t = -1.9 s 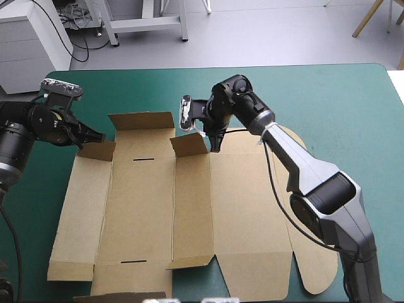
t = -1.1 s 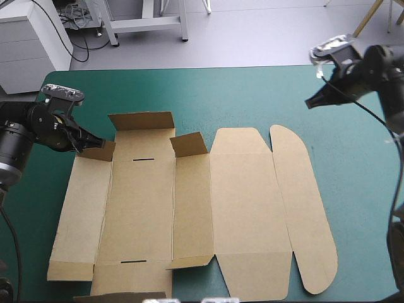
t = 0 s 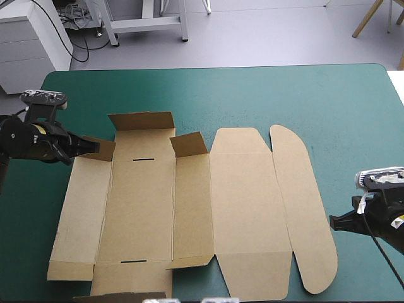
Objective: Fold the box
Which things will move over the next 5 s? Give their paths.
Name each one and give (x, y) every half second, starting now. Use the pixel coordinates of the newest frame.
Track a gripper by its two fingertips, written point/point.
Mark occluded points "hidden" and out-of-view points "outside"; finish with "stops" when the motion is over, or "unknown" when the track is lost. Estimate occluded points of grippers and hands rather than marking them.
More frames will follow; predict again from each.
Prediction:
brown cardboard box: (192, 210) (192, 210) (192, 210) (192, 210) (192, 210) (192, 210) (192, 210) (193, 210) (194, 210) (197, 208) (204, 190)
left gripper: (100, 145)/(98, 150) (93, 143)/(91, 148) (93, 143)/(92, 148) (54, 139)/(51, 144) (22, 146)/(19, 150) (26, 158)/(24, 173) (67, 198)/(61, 211) (94, 219)/(76, 225) (97, 228)/(83, 229) (95, 232)/(87, 230) (100, 200)/(94, 200)

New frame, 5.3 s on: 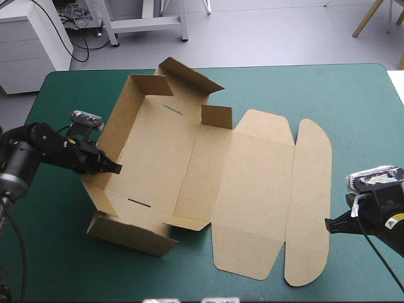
brown cardboard box: (211, 174) (235, 173) (237, 195) (241, 199) (245, 203) (249, 206) (248, 206) (247, 206) (246, 206) (241, 208) (236, 209)
left gripper: (105, 172)/(101, 172) (149, 128)/(145, 126) (187, 106)/(186, 101) (194, 111)/(193, 106) (202, 116)/(201, 110) (207, 119)/(207, 114) (206, 119)/(206, 114) (205, 118)/(204, 113) (205, 118)/(204, 113) stops
right gripper: (325, 222)/(329, 229) (325, 222)/(329, 229) (325, 219)/(329, 225) (326, 218)/(330, 213) (326, 217)/(332, 201) (326, 207)/(332, 184) (321, 157)/(327, 148) (315, 106)/(323, 111) (310, 94)/(318, 105) (306, 117)/(316, 125) (305, 143)/(314, 150)

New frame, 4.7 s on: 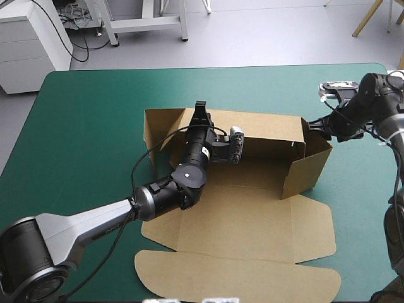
brown cardboard box: (237, 208) (235, 209) (234, 208) (233, 208) (231, 207) (230, 206) (231, 207) (231, 209) (231, 212) (229, 211) (225, 199)
left gripper: (202, 119)/(201, 114) (201, 119)/(201, 114) (200, 118)/(199, 113) (198, 118)/(197, 113) (196, 117)/(196, 112) (194, 117)/(193, 112) (197, 123)/(197, 110) (204, 129)/(207, 110) (213, 130)/(221, 112) (169, 107)/(195, 98) (95, 83)/(122, 86)
right gripper: (306, 127)/(316, 134) (304, 153)/(312, 162) (297, 159)/(303, 159) (290, 163)/(293, 155) (282, 168)/(284, 152) (280, 162)/(287, 148) (280, 160)/(290, 148) (282, 157)/(294, 149) (284, 154)/(300, 150) (280, 146)/(297, 148) (278, 134)/(290, 138)

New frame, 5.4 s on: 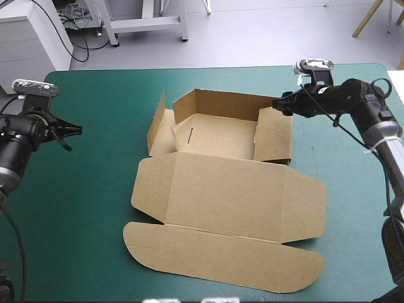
brown cardboard box: (225, 194) (225, 194) (225, 195) (231, 198) (238, 202) (239, 203) (225, 185) (219, 179) (208, 184) (191, 195) (192, 203)
left gripper: (82, 129)/(75, 133) (81, 129)/(76, 132) (81, 130)/(78, 133) (82, 131)/(78, 134) (82, 132)/(78, 135) (87, 131)/(85, 137) (107, 130)/(106, 134) (120, 121)/(120, 125) (128, 115)/(127, 119) (129, 123)/(129, 127) (136, 148)/(135, 152)
right gripper: (275, 105)/(285, 113) (279, 107)/(289, 116) (284, 125)/(304, 127) (283, 132)/(299, 133) (283, 139)/(295, 138) (281, 140)/(290, 139) (274, 127)/(282, 126) (269, 118)/(277, 119) (252, 116)/(261, 116) (232, 123)/(240, 123) (225, 130)/(233, 130)

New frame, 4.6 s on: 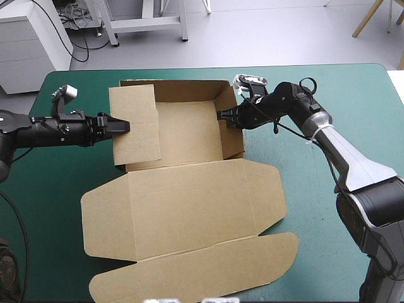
brown cardboard box: (187, 197) (193, 204) (183, 206) (199, 202) (215, 208) (214, 211) stops
left gripper: (129, 125)/(129, 129) (138, 154)/(137, 158) (119, 157)/(114, 157) (145, 146)/(140, 146) (166, 153)/(158, 151) (174, 155)/(154, 151) (179, 145)/(152, 138) (172, 115)/(151, 112) (153, 125)/(136, 119) (124, 198)/(110, 177) (112, 262)/(100, 232)
right gripper: (228, 124)/(236, 125) (224, 132)/(232, 131) (222, 135)/(229, 134) (250, 136)/(257, 136) (263, 147)/(272, 145) (258, 152)/(277, 149) (257, 139)/(281, 138) (261, 120)/(284, 120) (263, 125)/(286, 126) (258, 141)/(279, 141) (258, 146)/(274, 145)

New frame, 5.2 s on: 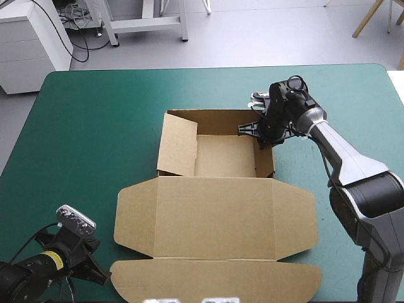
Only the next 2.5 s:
brown cardboard box: (216, 212) (297, 188) (340, 179) (350, 179) stops
right gripper: (262, 147)/(270, 145) (363, 138)/(367, 139) outside outside outside (333, 223)/(354, 210)

